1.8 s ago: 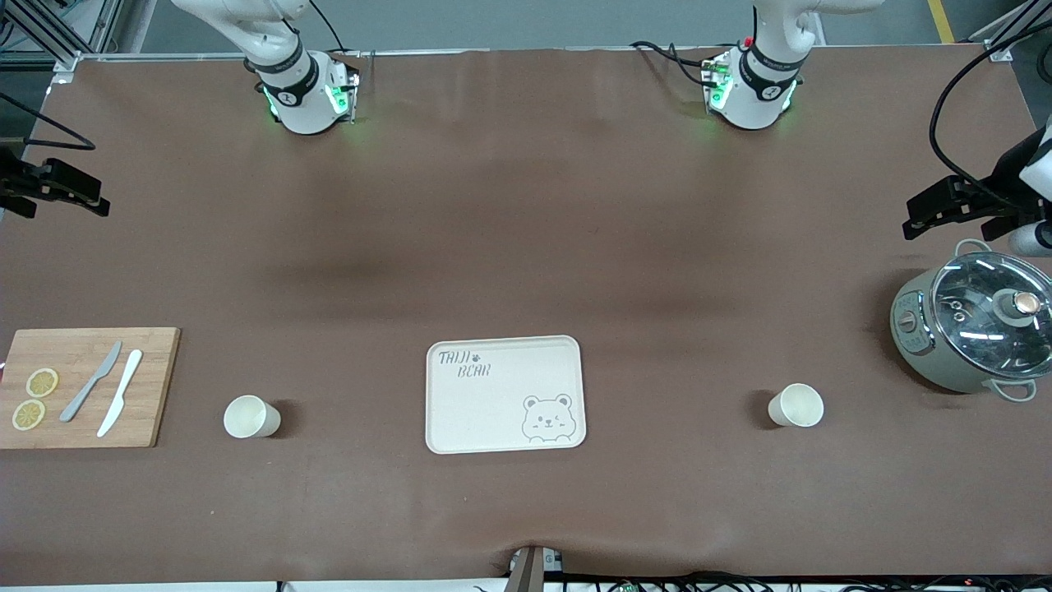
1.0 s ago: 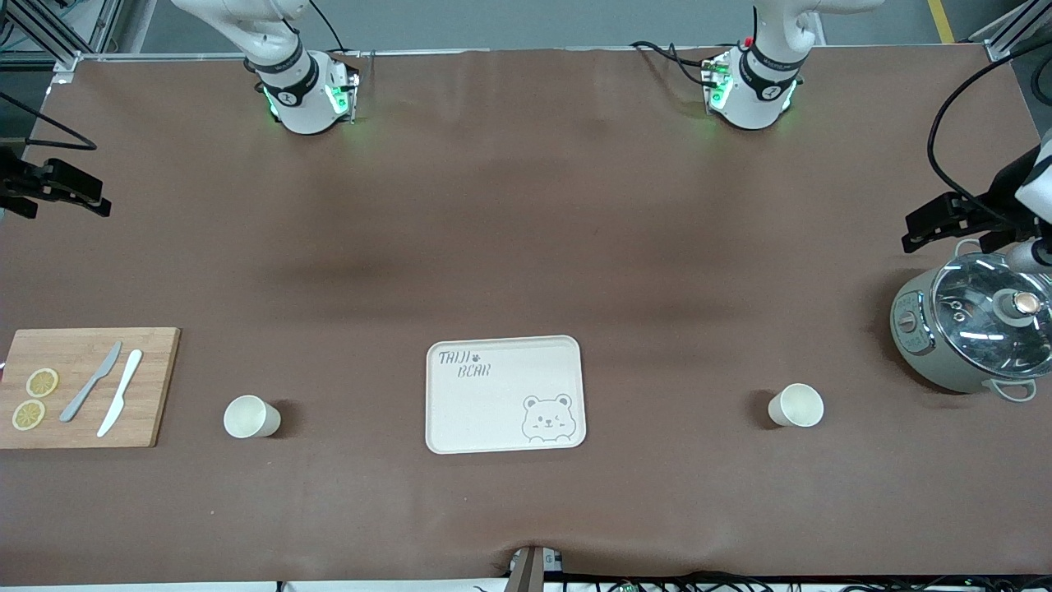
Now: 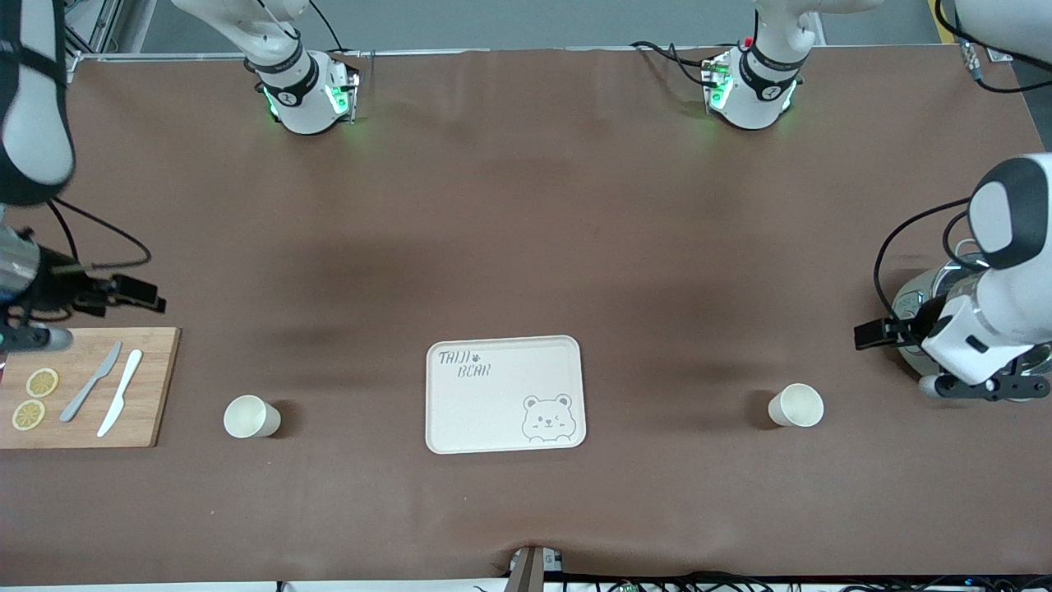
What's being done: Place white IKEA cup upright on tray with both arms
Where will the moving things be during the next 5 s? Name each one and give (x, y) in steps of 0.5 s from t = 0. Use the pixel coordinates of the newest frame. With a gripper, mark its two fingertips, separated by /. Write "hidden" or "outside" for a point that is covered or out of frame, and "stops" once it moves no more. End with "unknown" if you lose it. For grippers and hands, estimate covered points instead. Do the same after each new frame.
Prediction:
white cup: (796, 406) (796, 406) (796, 406) (796, 406) (796, 406) (800, 409) (805, 412) (807, 417) (779, 416) (715, 403) (645, 386)
robot's left gripper: (859, 345)/(918, 344) (840, 385)/(894, 383) (820, 409)/(870, 408) (808, 410)/(856, 408) (801, 409)/(846, 407) (817, 412)/(832, 411) (821, 414)/(823, 414) (822, 419)/(824, 419) (798, 420)/(800, 420) (727, 407)/(728, 407) (659, 384)/(660, 384)
robot's right gripper: (107, 311)/(162, 307) (121, 361)/(174, 357) (153, 398)/(203, 393) (164, 410)/(214, 406) (181, 416)/(227, 413) (187, 421)/(233, 418) (192, 424)/(237, 421) (207, 432)/(251, 429) (207, 433)/(250, 430) (226, 433)/(240, 432) (233, 434)/(235, 434)

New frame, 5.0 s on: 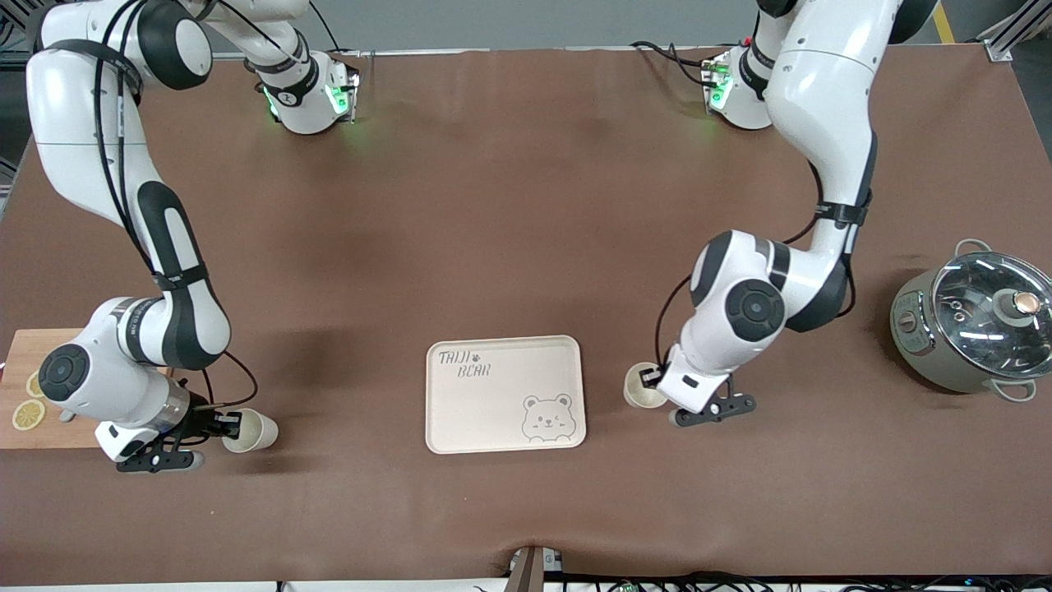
white cup: (250, 431) (254, 425) (265, 424) (320, 420) (379, 409) (419, 400) (437, 399) (449, 398) (458, 396) stops
white cup: (646, 386) (594, 369) (567, 359) stops
robot's left gripper: (660, 385)/(661, 384) (606, 364)/(608, 363) (579, 356)/(581, 356) (574, 354)/(576, 353) (566, 360)/(590, 351) (565, 360)/(608, 344) (601, 365)/(649, 352) (657, 373)/(709, 364) (716, 367)/(772, 361) (791, 354)/(850, 351) (840, 324)/(901, 321)
robot's right gripper: (233, 434)/(235, 434) (238, 428)/(240, 428) (246, 424)/(248, 424) (299, 417)/(300, 418) (372, 399)/(374, 399) (408, 393)/(410, 393) (431, 391)/(433, 392) (440, 394)/(442, 395) stops

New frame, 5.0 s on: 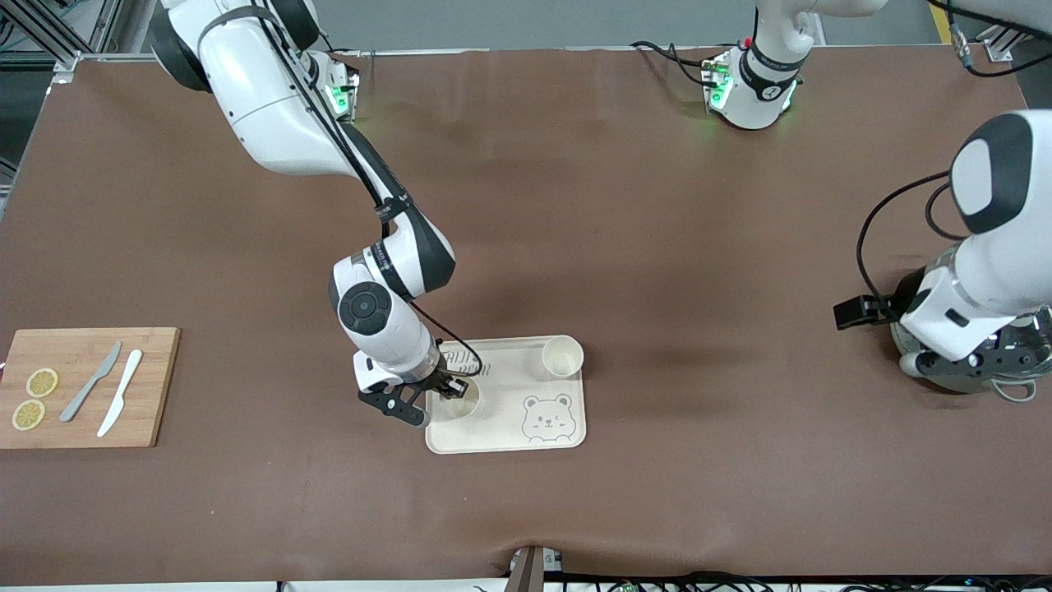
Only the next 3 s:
robot's left gripper: (840, 324)/(900, 321) (845, 272)/(906, 267) (857, 242)/(922, 237) (881, 239)/(949, 234) stops
robot's right gripper: (448, 392)/(449, 393) (436, 387)/(459, 397) (421, 382)/(461, 399) (372, 315)/(421, 335) (252, 205)/(307, 216) (73, 153)/(129, 154) (18, 131)/(87, 134)

